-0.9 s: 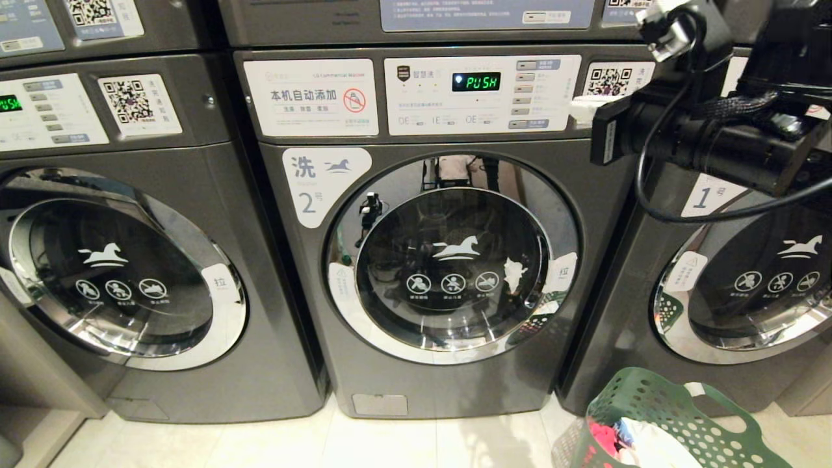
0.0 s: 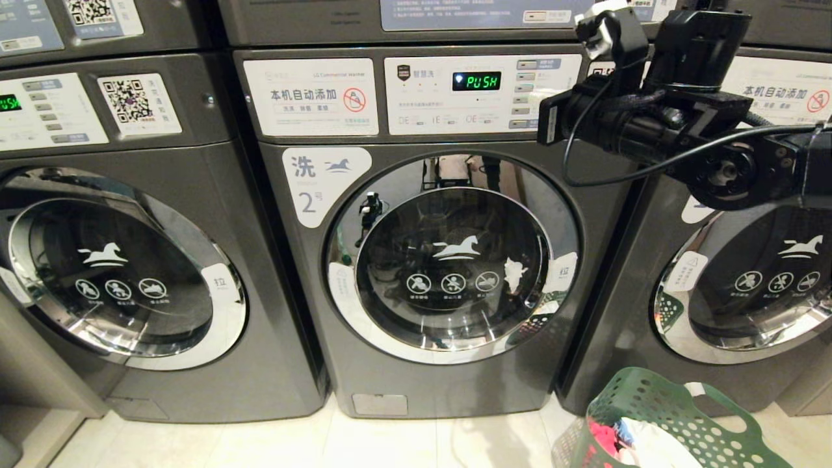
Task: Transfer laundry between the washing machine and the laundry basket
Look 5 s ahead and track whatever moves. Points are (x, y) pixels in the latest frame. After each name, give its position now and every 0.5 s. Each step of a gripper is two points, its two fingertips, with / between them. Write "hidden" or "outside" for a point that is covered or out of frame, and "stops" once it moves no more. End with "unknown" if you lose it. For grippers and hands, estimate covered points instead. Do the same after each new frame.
robot's right gripper: (534, 92)/(536, 91) (525, 93)/(527, 93) (532, 92)/(534, 91) (531, 88)/(533, 87) (531, 93)/(533, 93) (531, 90)/(533, 90) (530, 101)/(533, 100) (531, 114)/(533, 113) (526, 121)/(528, 120) (525, 119)/(527, 118) (533, 119)/(535, 119)

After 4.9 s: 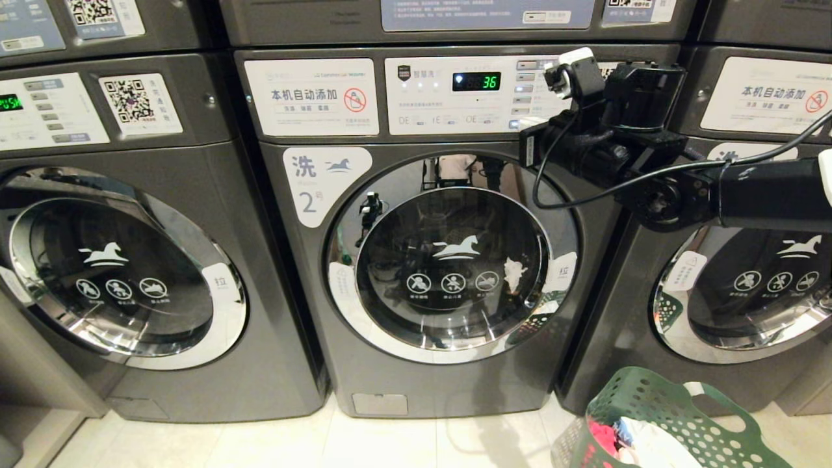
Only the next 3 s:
robot's right gripper: (531, 120)/(533, 119) (542, 117)/(544, 116) (551, 129)/(553, 129) (667, 243)/(669, 242) (825, 466)/(828, 465) outside outside

